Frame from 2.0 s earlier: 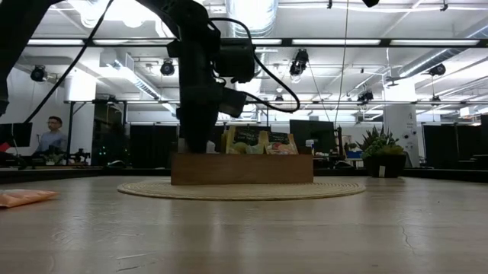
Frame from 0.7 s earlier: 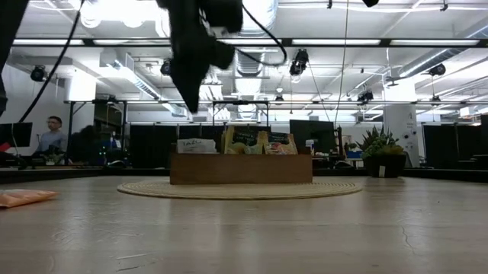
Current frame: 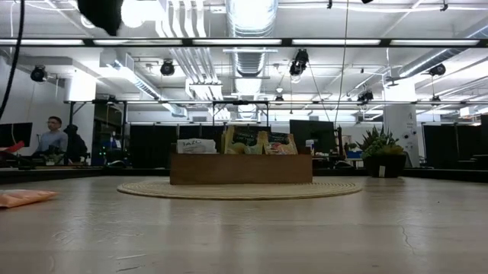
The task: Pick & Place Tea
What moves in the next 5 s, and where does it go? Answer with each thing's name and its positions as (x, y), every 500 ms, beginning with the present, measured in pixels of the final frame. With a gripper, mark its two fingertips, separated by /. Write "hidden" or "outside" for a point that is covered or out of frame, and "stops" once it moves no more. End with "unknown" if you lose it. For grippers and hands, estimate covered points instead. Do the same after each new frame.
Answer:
white and orange Tazo tea packet: (19, 198) (19, 198) (19, 198) (19, 196) (39, 177) (89, 135) (140, 94) (191, 61) (242, 42) (263, 35) (265, 34)
robot's left gripper: (117, 33)/(117, 33) outside outside outside outside outside (68, 120)/(68, 120) (198, 48)/(198, 48) (245, 38)/(245, 38) (258, 35)/(258, 35) (258, 34)/(258, 34)
robot's right gripper: outside outside outside outside outside outside outside outside outside/(284, 9) (267, 19)/(271, 41) (269, 28)/(269, 29)

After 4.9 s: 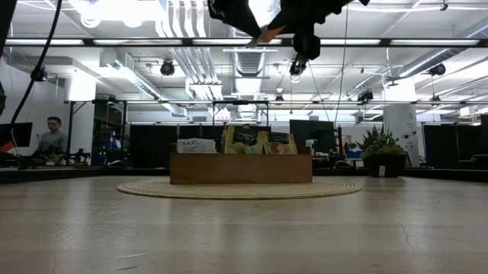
white and orange Tazo tea packet: (265, 36) (267, 26) (266, 16) (264, 7) (264, 1) (265, 0) hidden (223, 34) (198, 89) (201, 113) (201, 129)
robot's left gripper: (259, 35)/(259, 35) (244, 30)/(246, 28) (247, 12)/outside (253, 11)/outside (258, 1)/outside outside outside (218, 26)/(218, 26) (200, 84)/(200, 84) (200, 108)/(200, 108) (197, 120)/(197, 120)
robot's right gripper: (268, 28)/(269, 31) (271, 22)/(271, 22) (274, 12)/(274, 13) (276, 6)/(276, 7) outside outside outside outside outside outside outside

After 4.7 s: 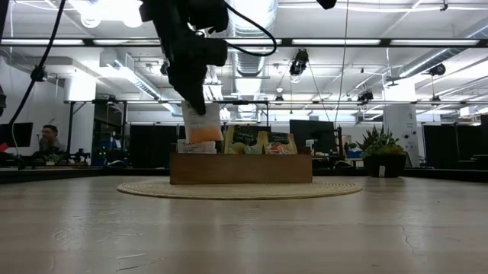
white and orange Tazo tea packet: (202, 123) (200, 133) (198, 143) (197, 147) stops
robot's left gripper: (202, 112)/(202, 112) (200, 121)/(200, 121) (199, 123)/(200, 121) (192, 110)/(194, 107) (165, 69)/(165, 63) (111, 22)/(103, 8) outside outside outside outside outside

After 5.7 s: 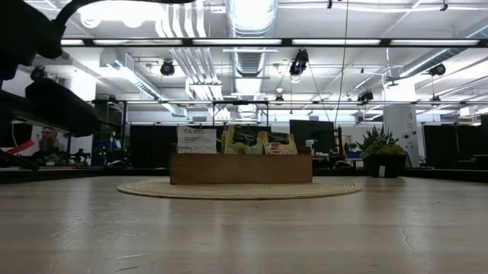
white and orange Tazo tea packet: hidden hidden (114, 124) (188, 111) (195, 125) (194, 130) (192, 135) (192, 135) (199, 139) stops
robot's left gripper: outside outside (117, 87)/(117, 87) (191, 88)/(191, 88) (200, 102)/(200, 102) (203, 111)/(203, 111) (200, 117)/(200, 117) (204, 116)/(197, 118) (214, 92)/(207, 92) (211, 102)/(211, 102) (204, 129)/(204, 129)

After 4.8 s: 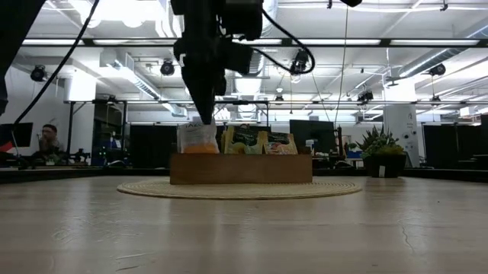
robot's left gripper: (205, 121)/(205, 121) (201, 138)/(201, 138) (198, 147)/(198, 147) (197, 147)/(197, 147) (202, 140)/(202, 140) (201, 137)/(201, 137) (192, 154)/(192, 154) (209, 136)/(209, 136) (240, 64)/(240, 64) outside outside

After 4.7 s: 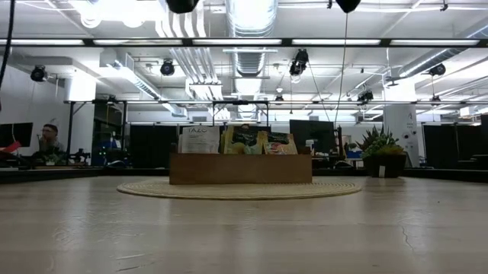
robot's left gripper: outside outside (200, 5)/(200, 5) (171, 7)/(171, 7) (142, 24)/(142, 24) (132, 35)/(132, 35) (128, 51)/(128, 51) (125, 56)/(125, 56) (120, 54)/(120, 54) (112, 49)/(112, 49) (108, 58)/(108, 58)
robot's right gripper: outside outside (334, 37)/(334, 37) (352, 33)/(352, 33) (378, 29)/(378, 29) (389, 37)/(389, 37) (393, 49)/(392, 49) (396, 58)/(396, 58) (402, 57)/(402, 57) (406, 59)/(406, 59) (408, 69)/(408, 69)

